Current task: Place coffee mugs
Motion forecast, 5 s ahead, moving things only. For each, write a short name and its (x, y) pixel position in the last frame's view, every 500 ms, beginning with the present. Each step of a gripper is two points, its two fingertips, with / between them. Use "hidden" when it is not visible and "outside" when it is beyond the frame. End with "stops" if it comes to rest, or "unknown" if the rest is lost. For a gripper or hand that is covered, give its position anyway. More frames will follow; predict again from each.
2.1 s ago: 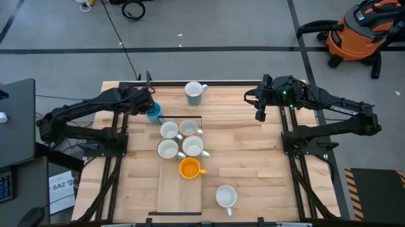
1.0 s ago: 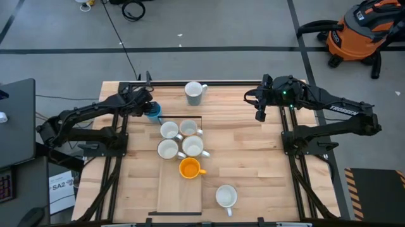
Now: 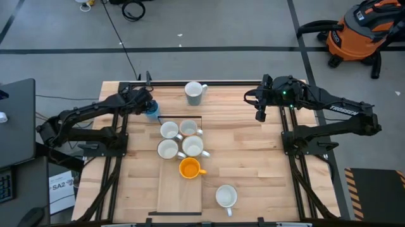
blue mug: (153, 111) (153, 97) (154, 83) (159, 111) (160, 158) (161, 174) (166, 175) (167, 173) stops
robot's left gripper: (143, 107)/(144, 107) (146, 90)/(146, 90) (143, 81)/(143, 81) (147, 109)/(148, 109) (149, 154)/(150, 154) (149, 170)/(149, 170) (153, 173)/(154, 173) (155, 171)/(156, 171) (157, 170)/(158, 170) stops

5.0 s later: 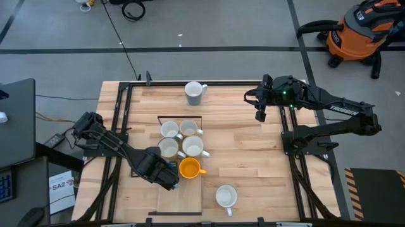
robot's left gripper: (158, 171)/(160, 171) (160, 166)/(163, 167) (161, 169)/(161, 169) (158, 172)/(159, 172) (156, 172)/(160, 172) (153, 170)/(158, 170) (159, 146)/(163, 147) (162, 137)/(166, 138) stops
robot's right gripper: (244, 100)/(245, 95) (244, 100)/(245, 95) (244, 100)/(245, 95) (244, 100)/(245, 95) (244, 100)/(245, 95) (243, 98)/(244, 93) (232, 84)/(233, 80) (221, 78)/(222, 74) (219, 78)/(220, 74) (216, 83)/(219, 73) (216, 82)/(218, 72)

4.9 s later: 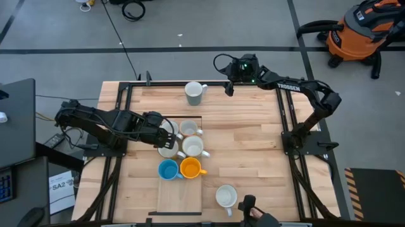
tall gray mug with white handle: (195, 93) (195, 93) (195, 93) (195, 93) (195, 93) (195, 93) (195, 93) (195, 93) (195, 93) (198, 95) (202, 96)
wide white mug: (227, 197) (227, 197) (221, 195) (221, 195) (220, 194) stops
robot's right gripper: (216, 82)/(218, 72) (212, 86)/(214, 76) (210, 91)/(212, 81) (209, 90)/(211, 80) (209, 90)/(210, 80) (209, 93)/(210, 83) (210, 83)/(213, 74) (200, 77)/(206, 67) (198, 83)/(204, 75) (198, 88)/(203, 81) (202, 92)/(206, 87)

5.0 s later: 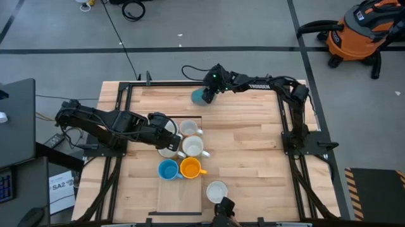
tall gray mug with white handle: (202, 96) (202, 96) (213, 97) (224, 118) (235, 138) (238, 150) (239, 153) (237, 154) (233, 156) stops
robot's left gripper: (172, 138)/(175, 139) (172, 138)/(175, 139) (172, 138)/(175, 139) (174, 133)/(177, 135) (177, 133)/(180, 135) (177, 133)/(180, 135) (177, 133)/(180, 135) (177, 133)/(180, 135) (177, 133)/(180, 135) (178, 133)/(181, 135) (199, 131)/(201, 135)
robot's right gripper: (202, 92)/(206, 87) (204, 90)/(205, 89) (216, 91)/(216, 91) (239, 110)/(240, 110) (238, 132)/(239, 132) (241, 144)/(241, 143) (240, 147)/(241, 146) (238, 149)/(240, 145) (227, 150)/(228, 146) (225, 151)/(226, 148) (229, 138)/(230, 135)

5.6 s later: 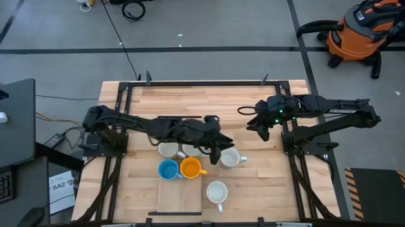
tall gray mug with white handle: (231, 158) (231, 158) (231, 158) (231, 158) (231, 158) (231, 158) (230, 157) (229, 156) (232, 154) (229, 161) (211, 190)
robot's left gripper: (232, 141)/(233, 145) (231, 146)/(232, 149) (228, 143)/(231, 148) (220, 143)/(225, 149) (222, 145)/(226, 151) (223, 146)/(228, 152) (222, 146)/(226, 152) (223, 147)/(225, 149) (226, 144)/(226, 145) (227, 145)/(227, 146) (209, 176)/(209, 178)

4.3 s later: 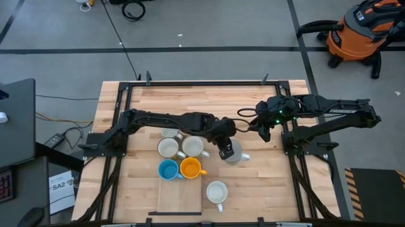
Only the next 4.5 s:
tall gray mug with white handle: (234, 152) (221, 175) (205, 200) (193, 200) (176, 194) (171, 194) (164, 187) (165, 192) (165, 188) (166, 181)
robot's left gripper: (229, 143)/(229, 144) (219, 162)/(219, 163) (203, 190)/(203, 191) (192, 180)/(192, 181) (174, 182)/(174, 183) (168, 181)/(168, 183) (160, 174)/(160, 175) (162, 178)/(162, 180) (162, 175)/(162, 176) (161, 169)/(161, 170)

